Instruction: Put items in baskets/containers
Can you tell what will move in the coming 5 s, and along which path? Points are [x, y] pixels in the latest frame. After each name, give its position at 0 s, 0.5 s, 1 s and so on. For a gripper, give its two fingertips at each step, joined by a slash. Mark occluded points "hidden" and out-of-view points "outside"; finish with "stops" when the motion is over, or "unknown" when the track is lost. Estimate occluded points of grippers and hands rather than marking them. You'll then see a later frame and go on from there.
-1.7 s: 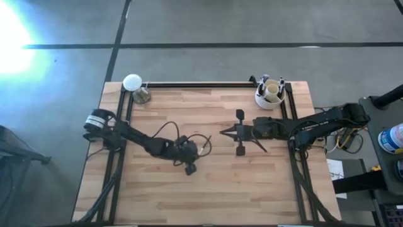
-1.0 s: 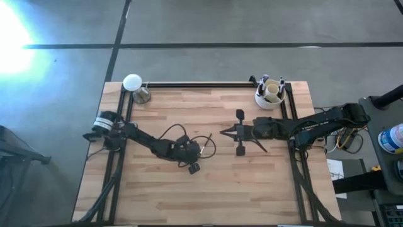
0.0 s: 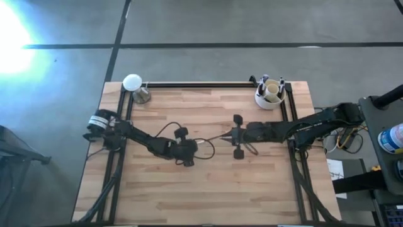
white and grey pen: [207, 140] [205, 140] [203, 140] [206, 137] [229, 124] [257, 103] [270, 94] [269, 97] stops
thin dark pen: [203, 141] [201, 141] [199, 140] [196, 139] [192, 136] [189, 132] [189, 132] [189, 131] [194, 132] [201, 134] [203, 133]
robot's left gripper: [195, 144]/[195, 144] [196, 141]/[196, 141] [196, 141]/[196, 141] [194, 139]/[195, 140] [198, 136]/[198, 138] [194, 131]/[195, 133] [194, 132]/[194, 133] [194, 132]/[194, 134] [197, 132]/[198, 134] [209, 135]/[209, 137] [209, 133]/[209, 135]
robot's right gripper: [220, 137]/[220, 136] [208, 142]/[209, 136] [204, 140]/[204, 135] [209, 136]/[209, 135] [224, 125]/[225, 125] [258, 98]/[259, 97] [269, 86]/[270, 86] [270, 87]/[270, 87] [261, 103]/[261, 103] [252, 114]/[252, 114] [216, 129]/[216, 129]

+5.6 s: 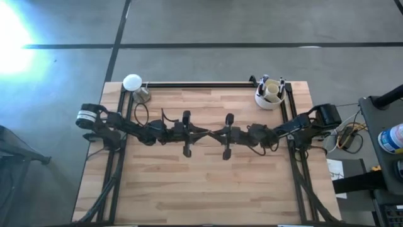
thin dark pen: [203, 132] [206, 132] [209, 133] [209, 133] [208, 131] [208, 131] [209, 130] [219, 124] [239, 107] [256, 87] [275, 86]
robot's left gripper: [208, 130]/[208, 132] [212, 130]/[213, 133] [214, 132]/[214, 134] [213, 133]/[213, 133] [209, 129]/[209, 130] [208, 128]/[208, 129] [208, 127]/[208, 128] [206, 123]/[206, 125] [193, 125]/[194, 127] stops
robot's right gripper: [207, 133]/[207, 133] [206, 134]/[206, 134] [206, 135]/[206, 134] [206, 135]/[206, 135] [208, 134]/[209, 128] [205, 133]/[206, 127] [206, 131]/[206, 130] [209, 131]/[209, 131] [244, 103]/[244, 102] [253, 81]/[254, 81] [279, 82]/[280, 82]

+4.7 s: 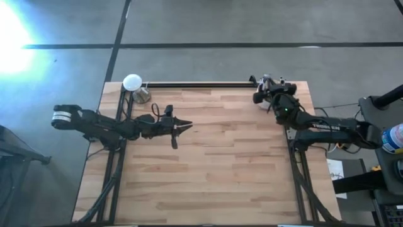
thin dark pen: [266, 84] [281, 87] [281, 89] [280, 91] stops
robot's left gripper: [192, 122]/[192, 125] [192, 123]/[192, 125] [192, 123]/[192, 125] [191, 120]/[192, 122] [187, 115]/[187, 115] [173, 120]/[173, 120] [168, 123]/[168, 123] [166, 122]/[166, 122] [165, 117]/[165, 117] stops
robot's right gripper: [267, 79]/[267, 79] [283, 85]/[283, 85] [284, 87]/[284, 88] [281, 89]/[285, 89] [276, 92]/[280, 92] [263, 101]/[263, 101] [249, 124]/[249, 124] [256, 125]/[256, 125] [256, 121]/[256, 121] [259, 115]/[259, 115] [261, 114]/[261, 114]

